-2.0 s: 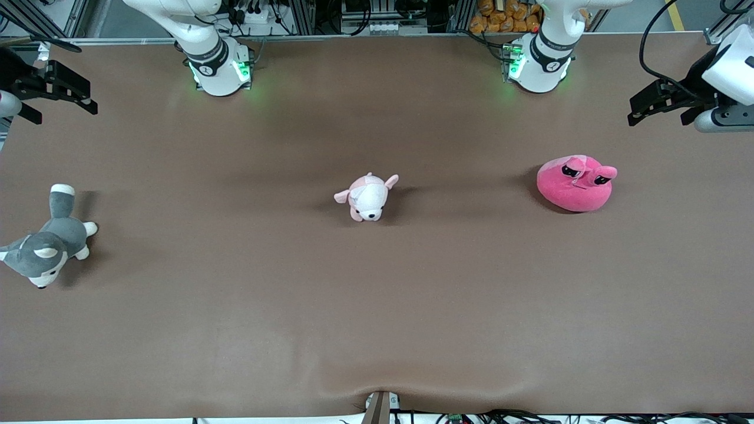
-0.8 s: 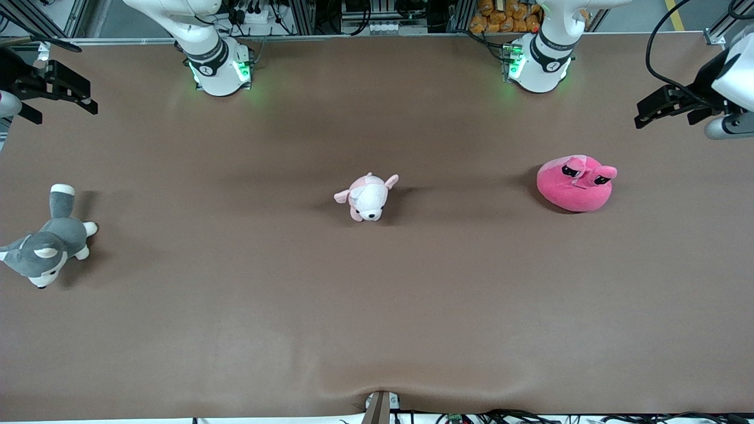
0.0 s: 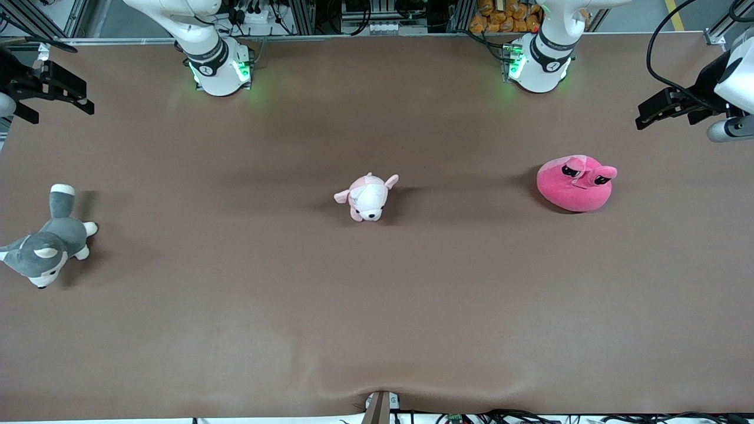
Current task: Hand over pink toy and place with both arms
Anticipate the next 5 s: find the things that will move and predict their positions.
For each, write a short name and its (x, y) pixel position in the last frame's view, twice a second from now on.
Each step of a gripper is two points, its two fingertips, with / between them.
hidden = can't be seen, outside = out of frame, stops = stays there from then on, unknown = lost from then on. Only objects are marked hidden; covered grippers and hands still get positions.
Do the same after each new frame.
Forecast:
robot's left gripper: (642, 127)/(690, 122) (642, 128)/(690, 120) (644, 128)/(691, 119) (646, 133)/(688, 115) (646, 144)/(681, 119) (650, 159)/(675, 126) (650, 174)/(664, 138) (634, 177)/(646, 143) (616, 186)/(623, 152) (604, 183)/(609, 150) (600, 183)/(603, 160)

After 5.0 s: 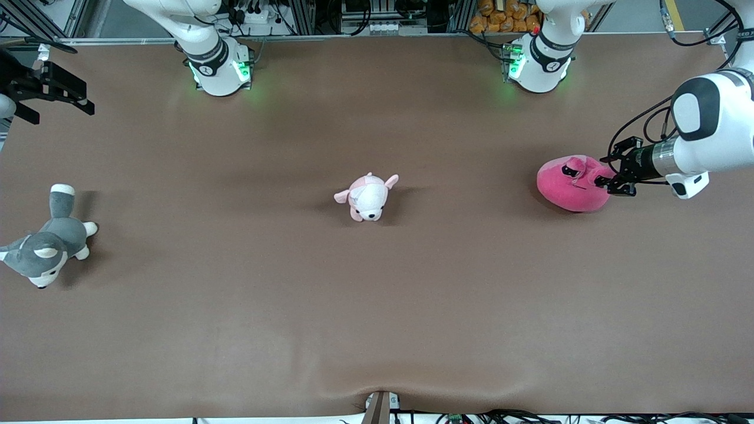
round bright pink plush toy: (575, 184) (581, 188) (573, 171) (525, 167) (446, 163) (398, 159) (375, 157) (371, 158) (365, 161) (359, 169) (303, 196)
robot's left gripper: (600, 183)/(603, 160) (602, 178)/(602, 174) (608, 160)/(609, 155) (550, 148)/(550, 143) (462, 141)/(461, 136) (410, 128)/(409, 123) (380, 129)/(379, 124) (379, 130)/(377, 126) (385, 138)/(381, 124) (436, 152)/(426, 110) (526, 177)/(532, 134)
robot's right gripper: (40, 119)/(91, 110) (40, 119)/(91, 110) (44, 146)/(92, 138) (86, 156)/(129, 158) (196, 146)/(221, 173) (281, 126)/(294, 165) (338, 119)/(346, 161) (333, 118)/(340, 154) (333, 142)/(334, 148) (333, 146)/(334, 149) (280, 174)/(281, 176)

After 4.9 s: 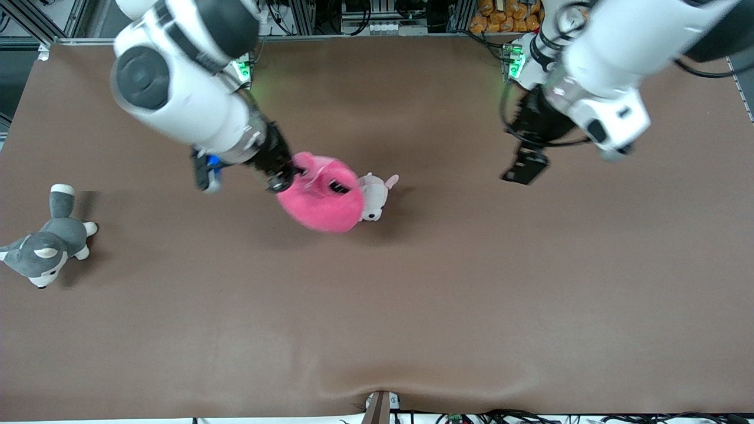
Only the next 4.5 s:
round bright pink plush toy: (319, 193) (222, 210) (185, 221) (183, 222) (177, 225) stops
robot's left gripper: (511, 173)/(515, 129) (585, 188)/(607, 152) (632, 188)/(671, 165) (671, 156)/(721, 145) (658, 133)/(708, 124) (649, 131)/(699, 124) (645, 120)/(695, 116) stops
robot's right gripper: (294, 169)/(294, 171) (189, 197)/(190, 199) (150, 213)/(151, 214) (144, 208)/(152, 215) (72, 172)/(105, 186) (55, 108)/(104, 108) (79, 128)/(131, 120) (52, 116)/(104, 106) stops

